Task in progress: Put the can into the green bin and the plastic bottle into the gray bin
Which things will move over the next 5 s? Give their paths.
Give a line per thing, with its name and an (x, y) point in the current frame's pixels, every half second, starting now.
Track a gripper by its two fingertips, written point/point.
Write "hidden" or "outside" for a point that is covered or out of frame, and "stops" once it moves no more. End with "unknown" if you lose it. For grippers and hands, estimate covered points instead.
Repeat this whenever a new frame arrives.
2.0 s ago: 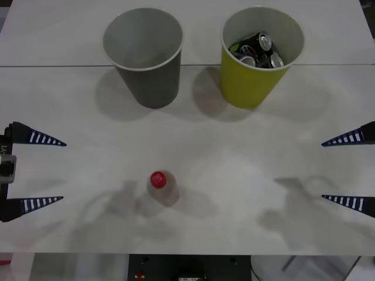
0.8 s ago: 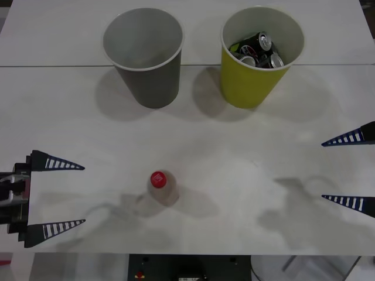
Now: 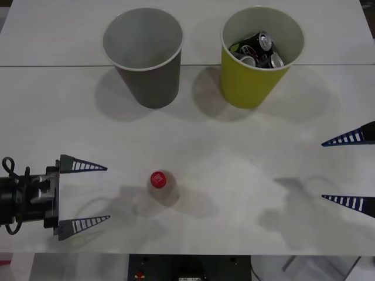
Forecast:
plastic bottle with red cap: (163, 188) (163, 188) (163, 188) (163, 188) (163, 188) (163, 188) (171, 186) (166, 179) (155, 170) (119, 159) (83, 133)
robot's left gripper: (108, 216)/(106, 172) (130, 213)/(124, 170) (148, 211)/(142, 170) (164, 211)/(157, 170) (177, 205)/(170, 165) (185, 203)/(178, 163) (186, 191)/(183, 179) (184, 186)/(182, 176) (167, 174)/(165, 165) (129, 166)/(126, 157) (93, 138)/(90, 129)

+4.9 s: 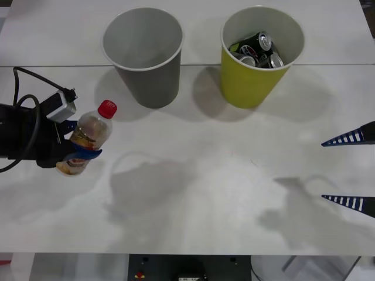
plastic bottle with red cap: (86, 139) (70, 93) (73, 52) (91, 26) (118, 16) (143, 12) (152, 42) (156, 58) (156, 63) stops
robot's left gripper: (97, 145)/(93, 136) (84, 101)/(79, 93) (85, 60)/(80, 52) (108, 26)/(103, 18) (133, 11)/(128, 3) (155, 9)/(149, 2) (161, 15)/outside (154, 18)/outside (119, 33)/(100, 9) (90, 71)/(78, 39) (80, 109)/(72, 68)

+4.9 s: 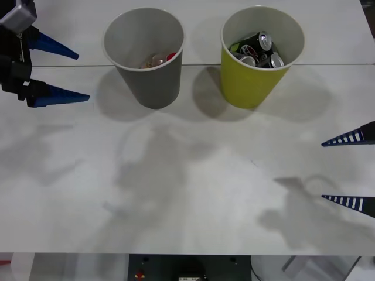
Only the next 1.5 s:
robot's left gripper: (83, 99)/(73, 60) (79, 132)/(72, 88) (79, 167)/(78, 120) (76, 190)/(79, 142)

